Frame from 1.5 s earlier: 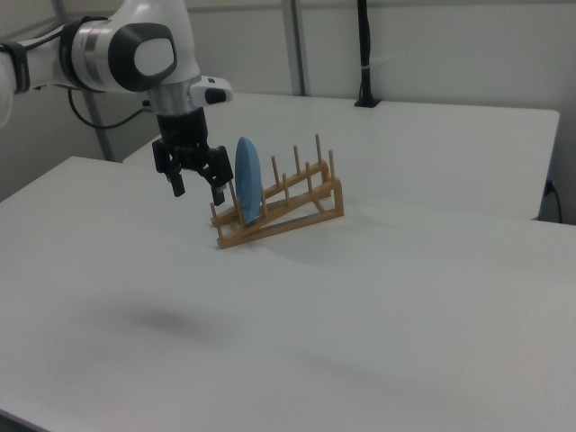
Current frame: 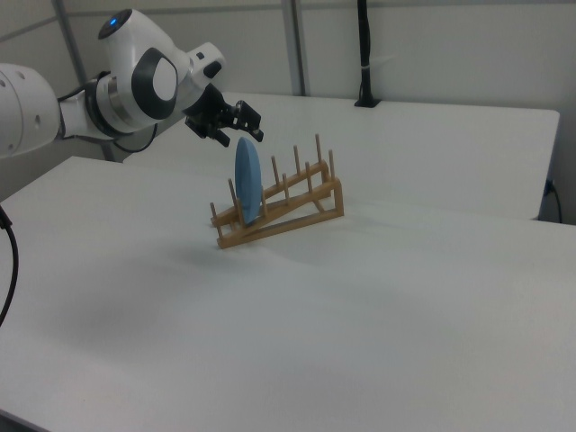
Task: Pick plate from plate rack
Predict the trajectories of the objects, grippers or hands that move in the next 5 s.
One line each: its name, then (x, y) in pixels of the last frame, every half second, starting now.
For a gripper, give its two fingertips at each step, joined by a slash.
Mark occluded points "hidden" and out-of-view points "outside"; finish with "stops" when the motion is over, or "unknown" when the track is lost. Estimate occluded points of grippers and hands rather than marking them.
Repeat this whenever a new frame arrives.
blue plate: (248, 181) (248, 181) (249, 181) (252, 183) (246, 183) (240, 183) (234, 189) (229, 198) stops
gripper: (262, 139)/(232, 144) (263, 149)/(243, 156) (274, 157)/(255, 167) (270, 160)/(263, 164) (268, 154)/(263, 157) (265, 125)/(262, 128) (267, 109)/(265, 110) (259, 116)/(256, 117) (245, 135)/(235, 140) (212, 147)/(192, 160) (205, 177)/(185, 193)

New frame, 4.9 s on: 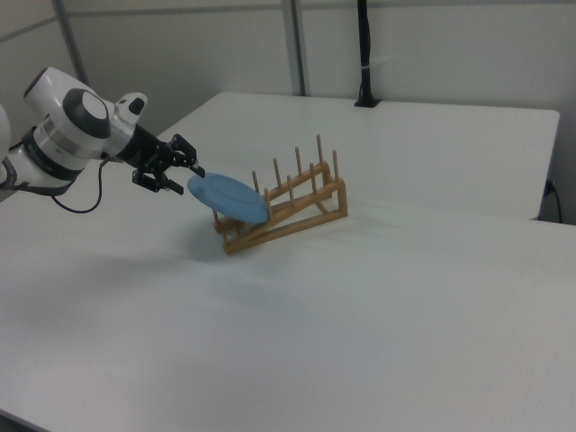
blue plate: (229, 198) (229, 198) (234, 195) (240, 191) (243, 189) (246, 188) (248, 186) (248, 180) (245, 170) (243, 160) (238, 147)
gripper: (205, 174)/(185, 190) (210, 186)/(192, 202) (227, 173)/(212, 189) (247, 165)/(238, 176) (260, 165)/(254, 174) (259, 164)/(256, 169) (258, 161)/(257, 162) (257, 160)/(256, 161) (255, 158)/(254, 159) (254, 142)/(253, 143) (252, 119)/(251, 120)

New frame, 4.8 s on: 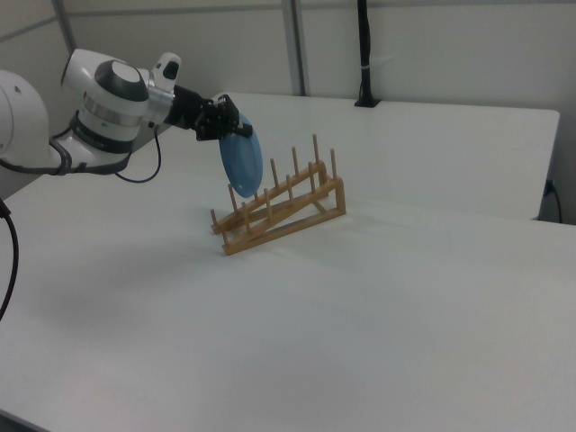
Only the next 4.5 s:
blue plate: (241, 155) (234, 137) (217, 143) (209, 189) (212, 254) (219, 293) (233, 299) (238, 301) stops
gripper: (253, 130)/(251, 131) (251, 116)/(249, 117) (238, 135)/(237, 135) (209, 184)/(207, 184) (235, 250)/(232, 250) (277, 305)/(275, 304) (296, 307)/(277, 303) (260, 216)/(219, 208) (220, 194)/(179, 186) (221, 197)/(180, 189)

